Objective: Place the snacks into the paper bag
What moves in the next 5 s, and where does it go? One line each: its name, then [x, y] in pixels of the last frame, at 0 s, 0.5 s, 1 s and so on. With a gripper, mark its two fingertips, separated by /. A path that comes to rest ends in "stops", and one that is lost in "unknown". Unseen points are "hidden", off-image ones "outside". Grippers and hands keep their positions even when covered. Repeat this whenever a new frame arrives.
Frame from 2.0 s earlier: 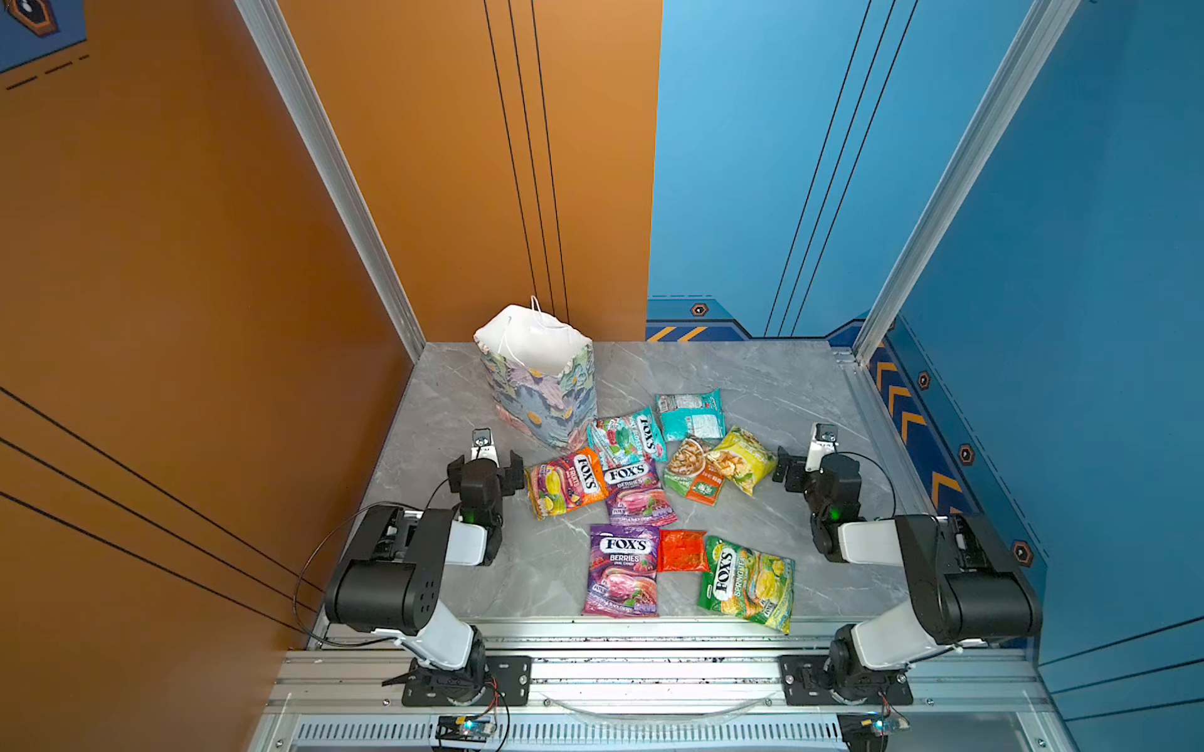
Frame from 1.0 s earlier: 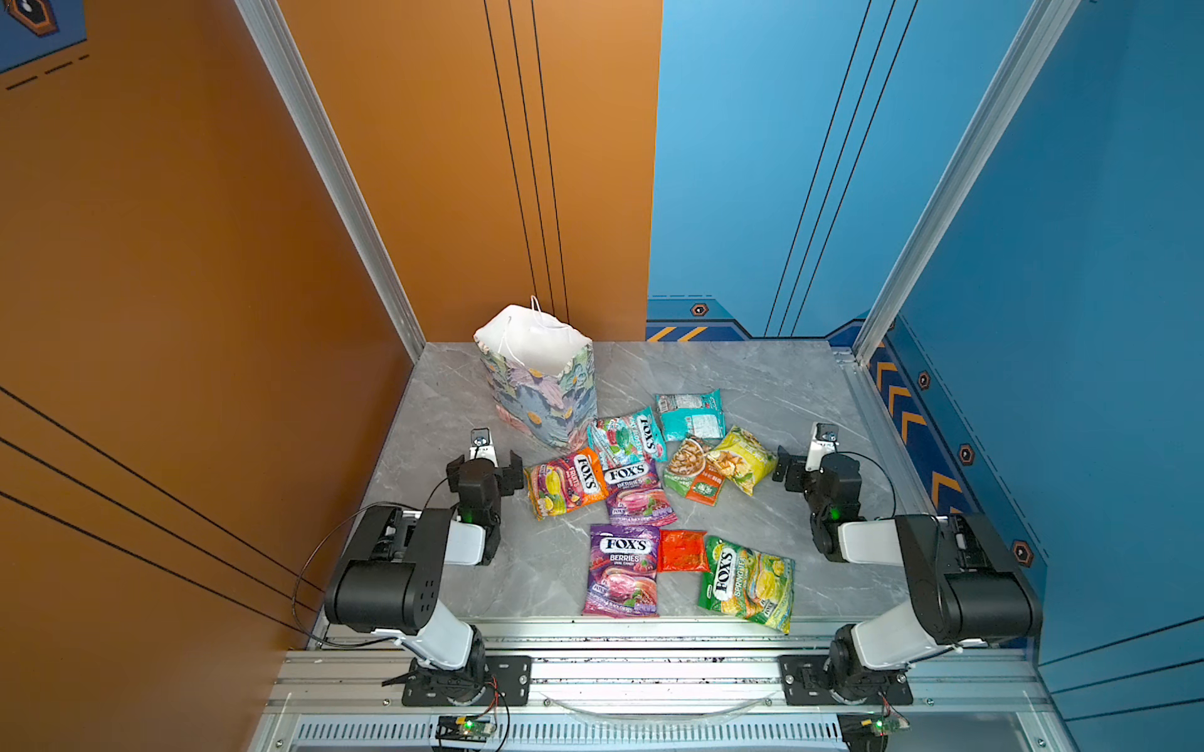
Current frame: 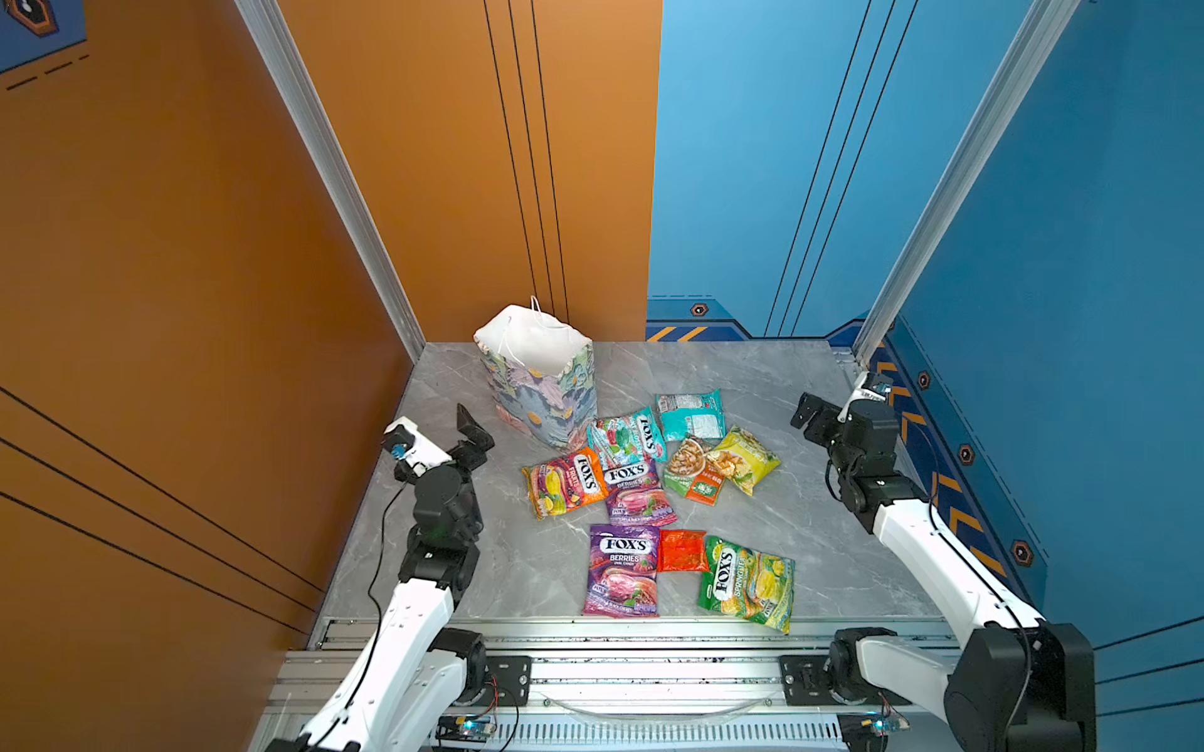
patterned paper bag: [538, 376] [538, 376] [538, 376] [538, 376] [541, 378] [542, 370] [537, 370] [513, 367] [507, 368] [504, 380] [500, 400]
left gripper: [418, 431]/[461, 404] [440, 359]/[467, 359] [512, 350]/[536, 352] [523, 346]/[544, 353] [531, 349]/[539, 355] [518, 346]/[522, 352] [499, 343]/[503, 348] [471, 355]/[474, 361] [463, 362]/[467, 368] [461, 372]/[465, 378] [457, 393]/[461, 399]
right gripper: [801, 397]/[843, 406] [771, 431]/[794, 447] [756, 438]/[769, 464] [750, 440]/[761, 468] [747, 442]/[757, 470] [745, 442]/[755, 470] [740, 443]/[745, 472] [654, 453]/[653, 480] [614, 471]/[607, 496] [613, 496]/[615, 526] [600, 481]/[595, 511]

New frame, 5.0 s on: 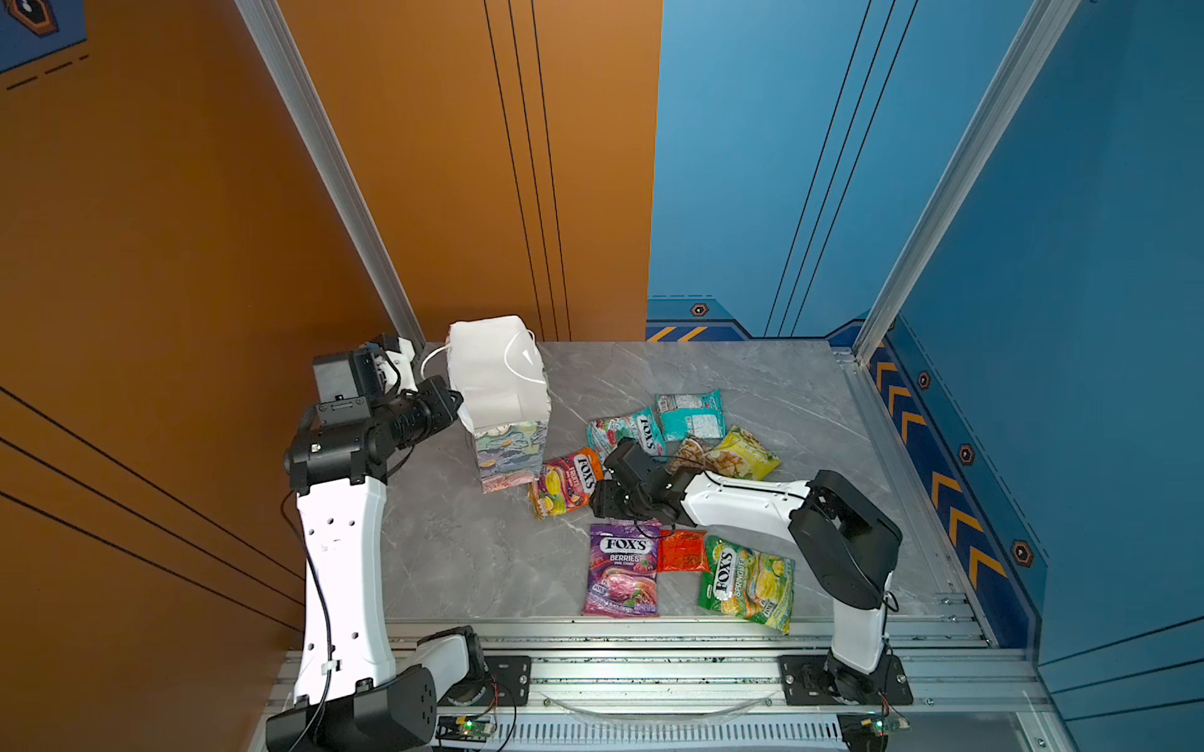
patterned paper bag: [500, 400] [502, 404] [502, 406] [511, 416] [526, 431] [542, 446] stops
orange Fox's candy bag: [566, 483] [566, 483] [563, 481] [587, 454] [611, 420] [635, 385] [606, 373] [565, 368] [544, 374] [547, 389] [540, 397]
left gripper: [457, 393]/[461, 399] [457, 397]/[461, 402] [457, 398]/[461, 404] [466, 404]/[470, 410] [484, 415]/[487, 420] [502, 425]/[505, 430] stops
right gripper: [600, 481]/[595, 511] [593, 474]/[591, 491] [589, 480]/[587, 489] [604, 453]/[604, 460] [623, 420]/[624, 426] [641, 386]/[643, 392] [610, 373]/[612, 379] [566, 364]/[568, 371] [543, 366]/[545, 374] [544, 379]/[546, 386] [536, 385]/[538, 393]

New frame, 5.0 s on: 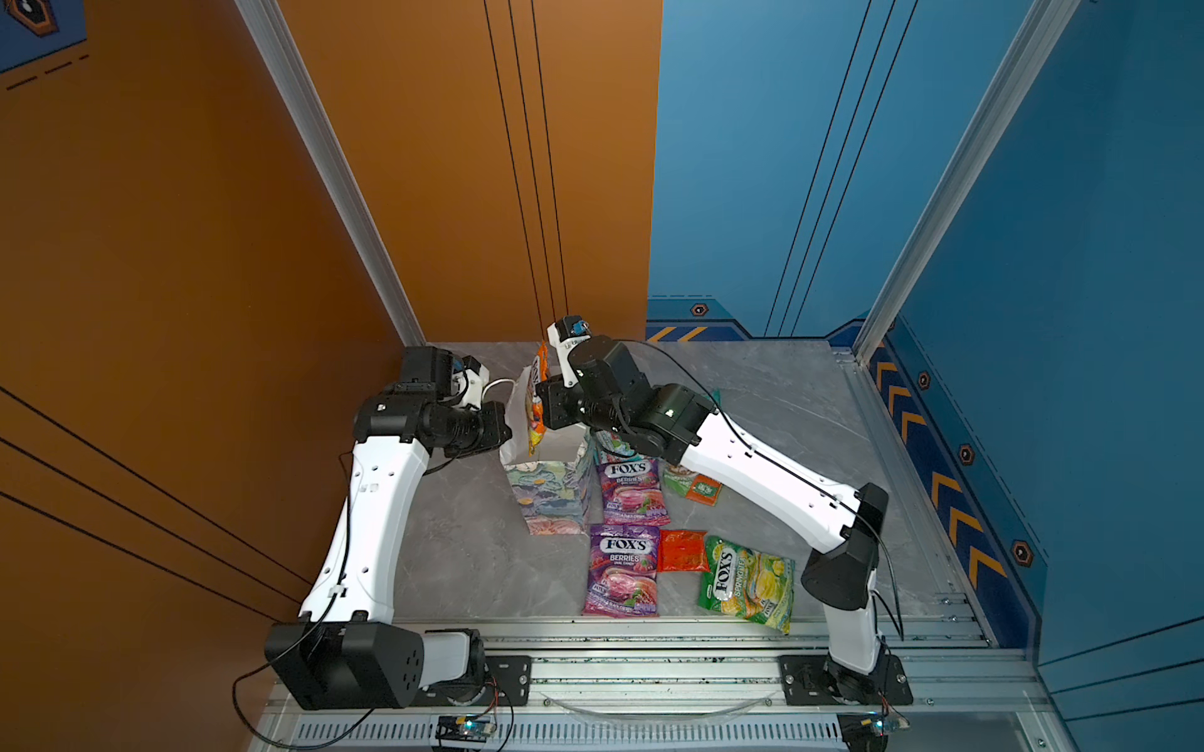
orange Fox's candy bag: [540, 397] [536, 421] [557, 464] stops
purple Fox's candy bag: [623, 570] [623, 570] [623, 570] [623, 570] [623, 570] [623, 570] [613, 570] [611, 568] [617, 558] [638, 528] [642, 431]
right gripper: [536, 385]/[538, 393] [525, 380]/[523, 397] [551, 359]/[557, 385] [595, 439]/[606, 468] [645, 540]/[647, 564] [647, 558]/[651, 581] [626, 560]/[630, 573] [632, 564]/[634, 570] [636, 553]/[638, 558] [643, 524]/[645, 530] [651, 437]/[653, 442]

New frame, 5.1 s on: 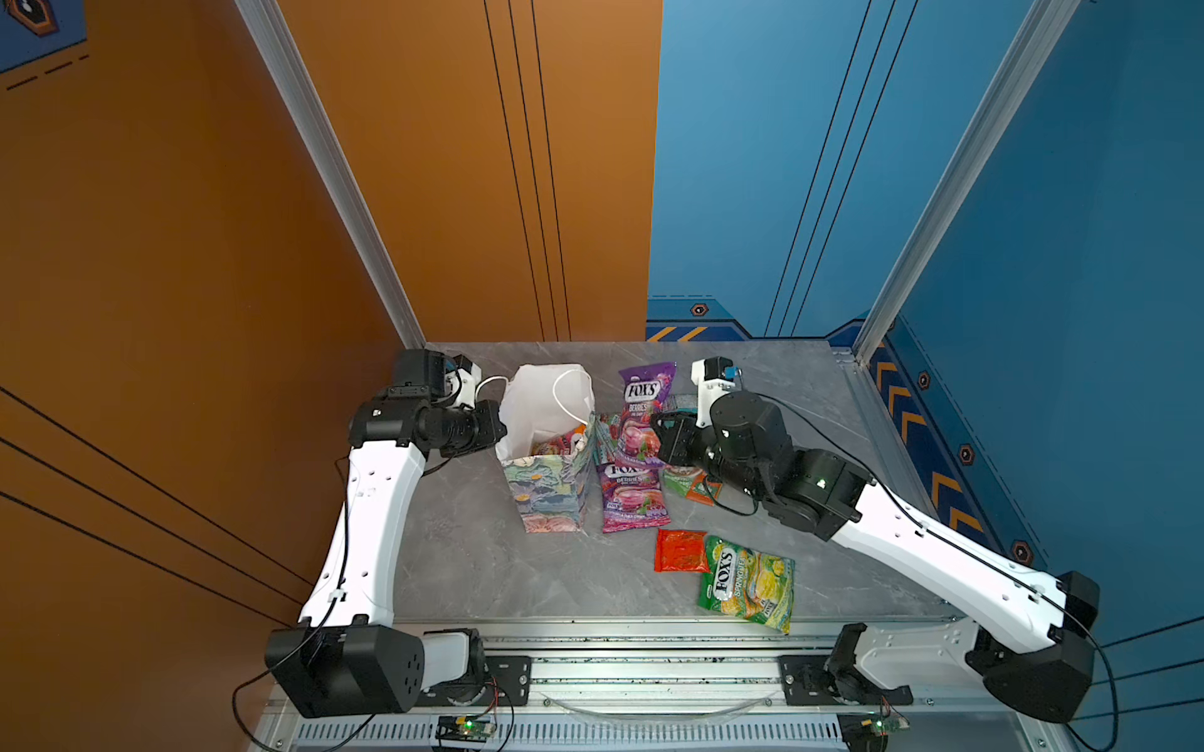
purple Fox's candy bag: [643, 412] [640, 352] [600, 305] [555, 310] [534, 345] [553, 375] [551, 389] [541, 397] [543, 419] [555, 464] [555, 464]
right gripper: [653, 419]/[655, 425] [645, 359]/[647, 365] [608, 312]/[609, 318] [564, 314]/[566, 320] [543, 347]/[544, 352] [561, 375]/[563, 381] [558, 388]/[560, 394] [546, 393]/[548, 399] [541, 397]/[544, 407] [559, 384]/[566, 411] [619, 414]/[628, 444]

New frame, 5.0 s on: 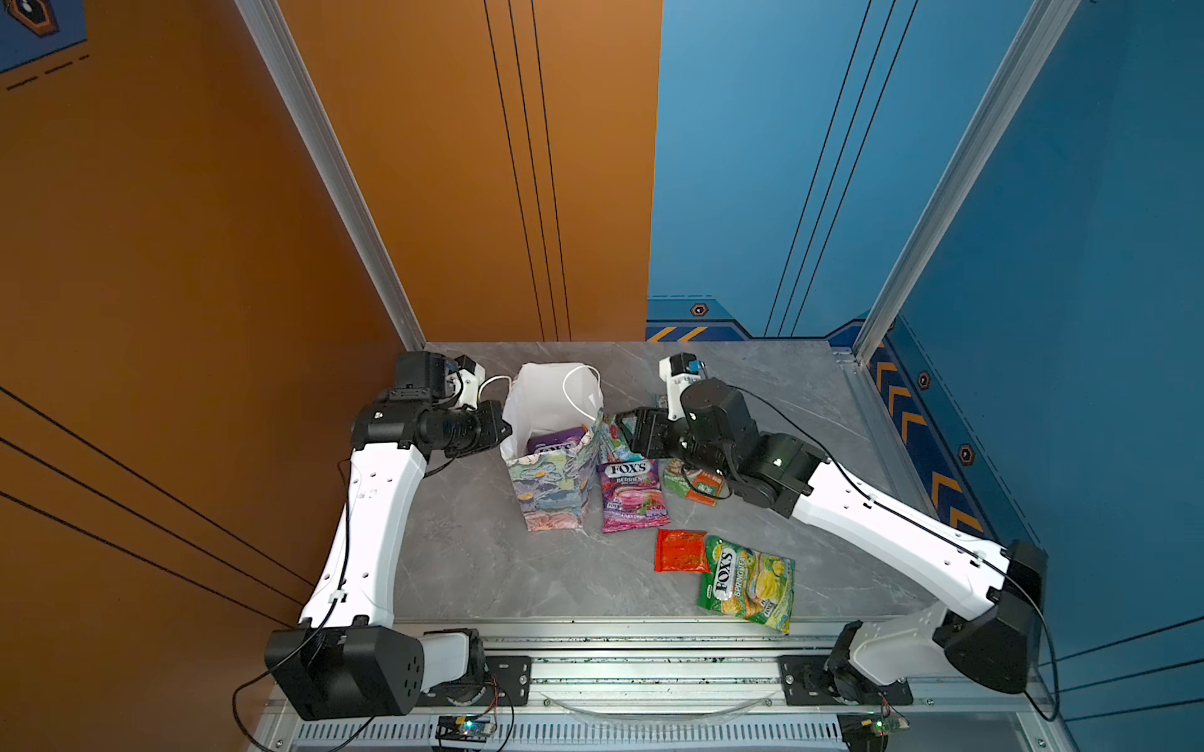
green and yellow Fox's candy bag: [747, 583] [747, 583] [747, 583] [742, 580] [722, 566] [719, 558] [720, 534] [705, 515] stops
small red packet: [683, 551] [683, 551] [683, 551] [679, 551] [661, 551] stops
right gripper: [619, 414]/[628, 444] [707, 506]/[710, 532] [758, 551]/[758, 575] [762, 567]/[762, 587] [753, 563]/[754, 572] [743, 549]/[745, 556] [732, 515]/[734, 523] [719, 459]/[720, 482] [735, 499]/[736, 523] [722, 515]/[728, 540] [707, 509]/[715, 532]

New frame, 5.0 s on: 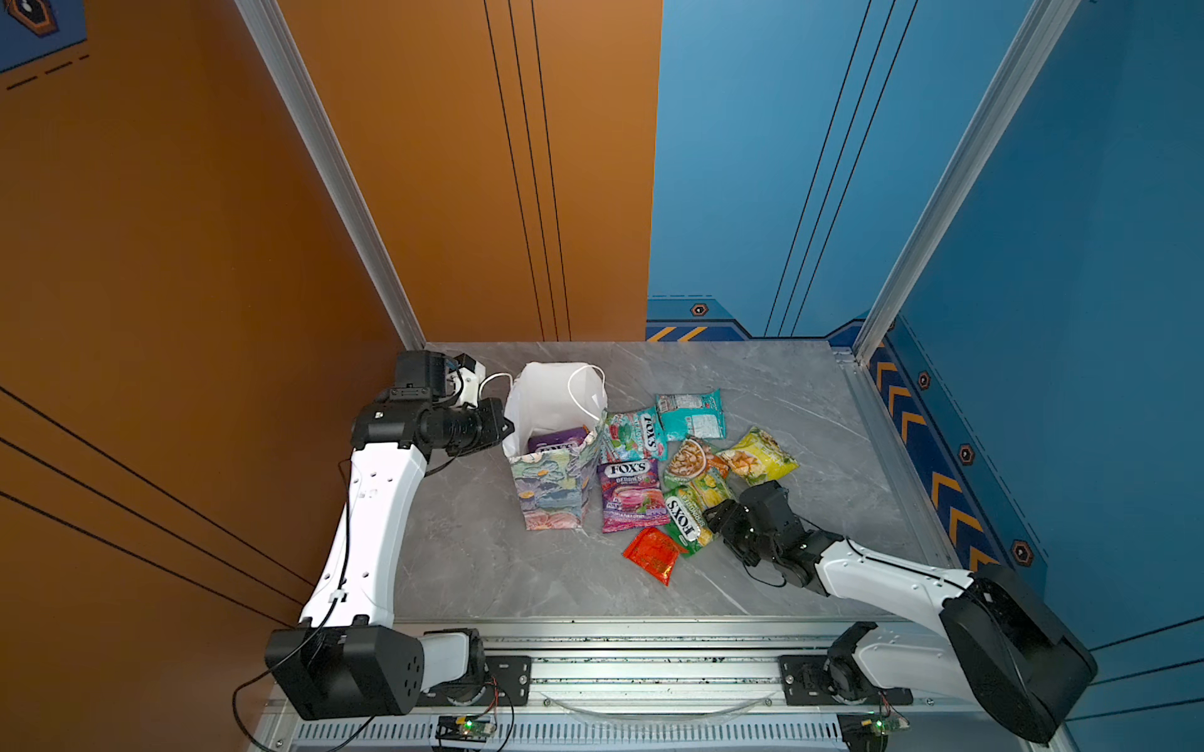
green and yellow Fox's candy bag: [700, 511] [698, 509] [701, 507] [719, 493] [704, 462] [665, 399] [624, 342] [572, 314] [540, 352] [559, 344] [568, 372]
right gripper: [707, 509]/[715, 532] [707, 513]/[713, 526] [718, 514]/[719, 522] [730, 502]/[732, 509] [717, 464]/[719, 472] [676, 402]/[678, 409] [634, 347]/[636, 354] [585, 321]/[587, 329] [547, 355]/[549, 363] [566, 342]/[568, 350] [576, 367]/[578, 374]

